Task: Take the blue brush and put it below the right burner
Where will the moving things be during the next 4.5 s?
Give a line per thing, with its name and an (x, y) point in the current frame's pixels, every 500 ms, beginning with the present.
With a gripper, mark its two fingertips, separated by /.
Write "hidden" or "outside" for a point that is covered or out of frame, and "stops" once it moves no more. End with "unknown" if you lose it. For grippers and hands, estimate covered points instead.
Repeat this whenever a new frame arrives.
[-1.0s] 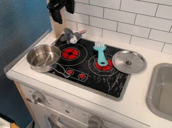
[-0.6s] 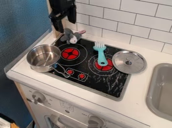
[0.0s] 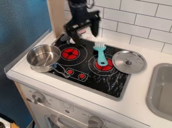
blue brush: (101, 54) (101, 54) (101, 54) (104, 52) (105, 50) (102, 51) (99, 52) (104, 75) (104, 86) (105, 86)
black robot gripper: (78, 46)/(95, 36) (87, 53)/(107, 49) (90, 55)/(112, 52) (98, 55)/(112, 52) (101, 54)/(109, 52) (97, 55)/(106, 52) (94, 56)/(102, 51) (103, 80)/(109, 73) (103, 91)/(109, 84) (102, 93)/(112, 83)

